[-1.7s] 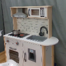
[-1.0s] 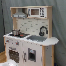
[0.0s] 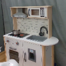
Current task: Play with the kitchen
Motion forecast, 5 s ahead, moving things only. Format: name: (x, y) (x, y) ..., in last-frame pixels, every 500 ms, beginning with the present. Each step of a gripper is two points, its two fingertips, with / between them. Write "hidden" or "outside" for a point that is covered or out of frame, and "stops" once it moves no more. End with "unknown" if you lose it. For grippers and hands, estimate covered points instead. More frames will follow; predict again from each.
white toy oven door with window: (14, 56) (14, 56) (14, 56) (14, 56) (14, 56) (14, 56) (14, 56) (14, 56) (14, 56) (14, 56) (13, 57)
white robot gripper: (0, 40)/(2, 47) (3, 42)/(4, 48) (5, 44)/(7, 50) (8, 46)/(9, 52) (11, 46)/(11, 53) (12, 46)/(13, 53) (13, 47)/(14, 54) (14, 47)/(15, 54) (15, 47)/(15, 54) (15, 46)/(15, 53) (13, 47)/(13, 52)

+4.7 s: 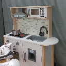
white toy oven door with window: (14, 56) (12, 57) (10, 58) (8, 58) (8, 58) (7, 58) (6, 58) stops
white robot gripper: (15, 46)/(14, 52) (12, 48)/(12, 52) (9, 49)/(10, 52) (7, 50)/(8, 52) (6, 50)/(6, 52) (5, 50)/(5, 52) (4, 50)/(4, 52) (3, 50)/(3, 53) (1, 48)/(2, 54) outside outside

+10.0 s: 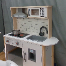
white robot gripper: (0, 26)/(1, 33) (1, 27)/(2, 33) (3, 27)/(3, 33) (4, 29)/(4, 35) (5, 33)/(5, 37) (7, 36)/(6, 39) (8, 38)/(7, 41) (9, 42)/(9, 45) (10, 45)/(11, 48) (11, 47)/(12, 50) (12, 48)/(13, 51)

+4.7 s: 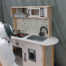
white toy oven door with window: hidden hidden hidden hidden hidden hidden hidden hidden (3, 58) (2, 58) (1, 57)
white robot gripper: (12, 48)/(13, 51) (12, 48)/(13, 51) (12, 49)/(14, 52) (12, 50)/(14, 52) (12, 51)/(13, 54) (10, 51)/(11, 55) (8, 52)/(9, 56) (6, 52)/(7, 56) (4, 53)/(5, 57) (2, 50)/(1, 55) (2, 48)/(0, 52)

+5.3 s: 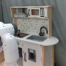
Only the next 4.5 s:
white robot gripper: (2, 46)/(0, 50) (3, 45)/(1, 49) (4, 45)/(2, 48) (5, 44)/(2, 48) (5, 44)/(3, 48) (5, 44)/(3, 48) (4, 45)/(2, 48) (2, 45)/(0, 47) (1, 43)/(0, 46) outside

